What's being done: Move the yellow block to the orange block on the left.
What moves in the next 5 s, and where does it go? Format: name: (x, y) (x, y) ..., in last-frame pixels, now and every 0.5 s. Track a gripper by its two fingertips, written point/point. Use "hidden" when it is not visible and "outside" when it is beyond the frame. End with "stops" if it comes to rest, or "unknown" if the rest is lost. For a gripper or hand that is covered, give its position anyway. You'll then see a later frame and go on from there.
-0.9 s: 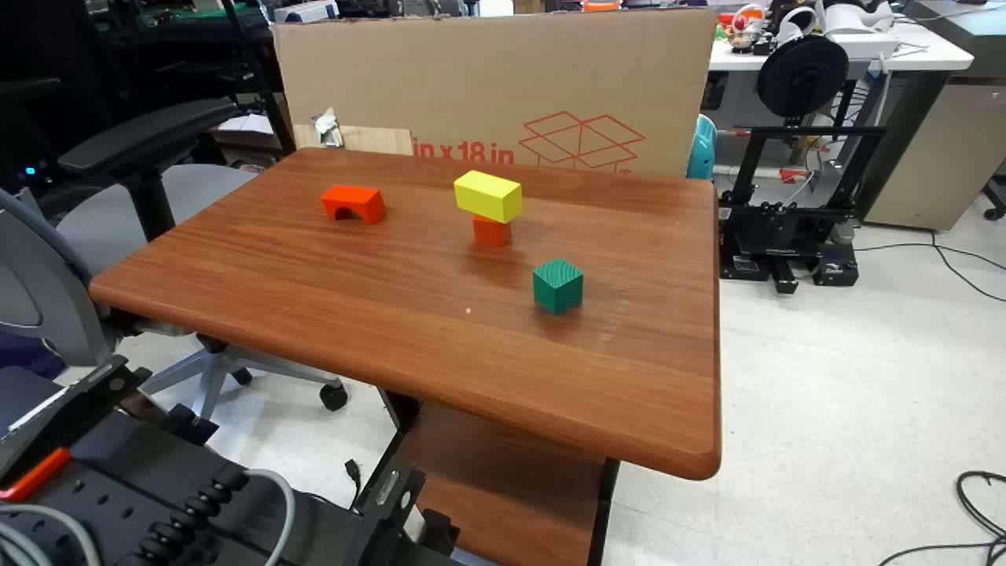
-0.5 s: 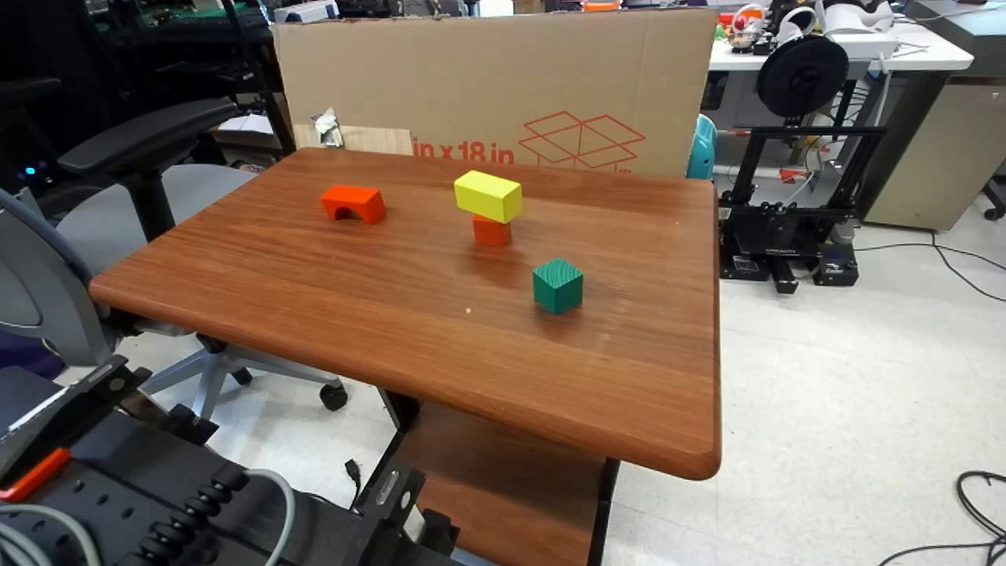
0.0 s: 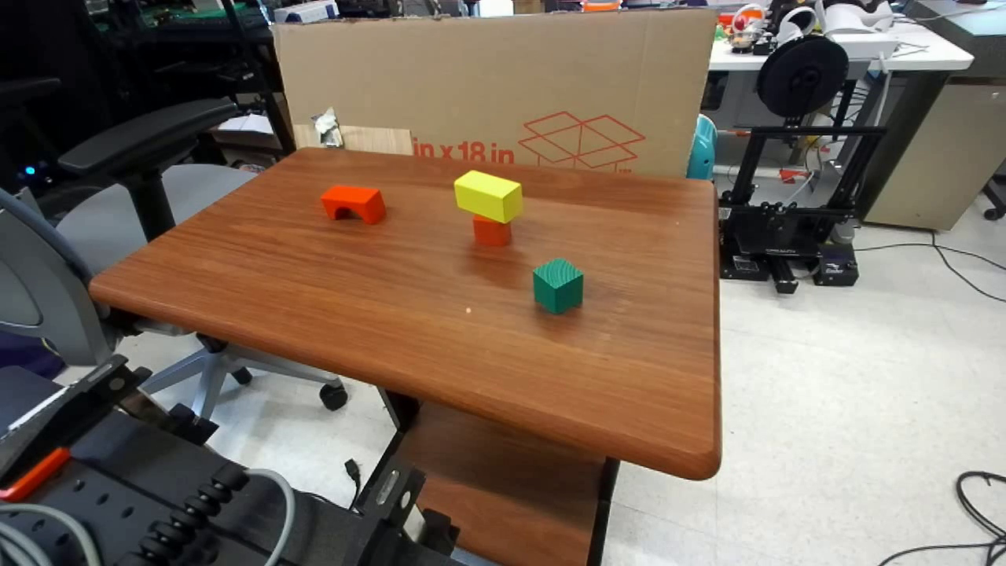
yellow rectangular block: (489, 197) (489, 197) (489, 197) (489, 197) (489, 197) (489, 197) (487, 196) (485, 188) (456, 163) (408, 146) (372, 146)
gripper: outside outside (526, 55)/(424, 69) (526, 134)/(442, 136) (512, 186)/(436, 177) (513, 195)/(440, 184) (512, 208)/(446, 196) (510, 205)/(460, 196) (485, 173)/(435, 168) (429, 149)/(379, 147) (396, 157)/(342, 157)

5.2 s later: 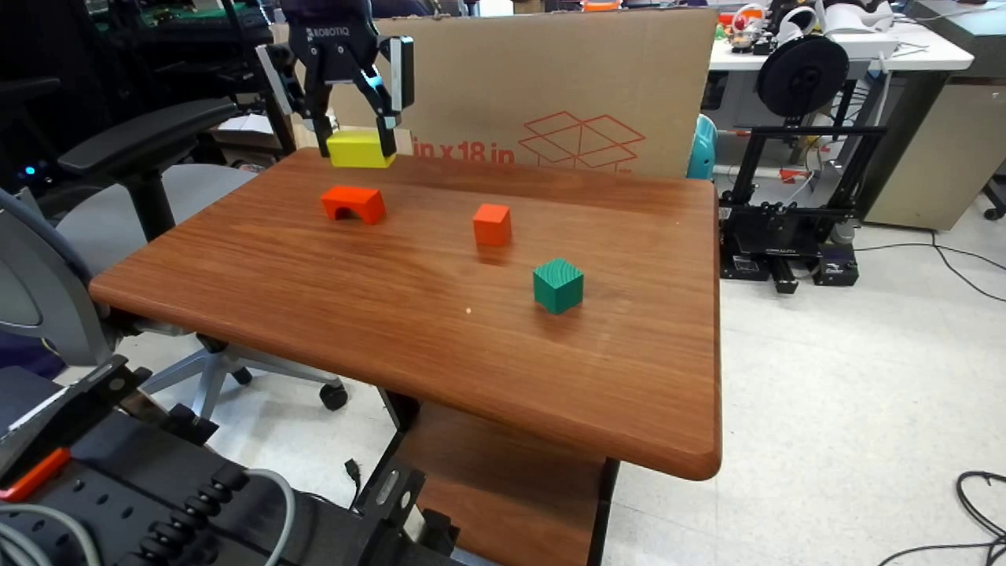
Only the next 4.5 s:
yellow rectangular block: (362, 149) (351, 158) (349, 166) (347, 171) (346, 173) (352, 176) stops
gripper: (388, 157)/(335, 158) (378, 165)/(325, 167) (377, 179)/(323, 180) (371, 180)/(319, 181) (371, 180)/(321, 181) (375, 185)/(327, 185) (372, 183)/(323, 185) (399, 164)/(329, 169) (447, 76)/(363, 87) (459, 69)/(369, 81)

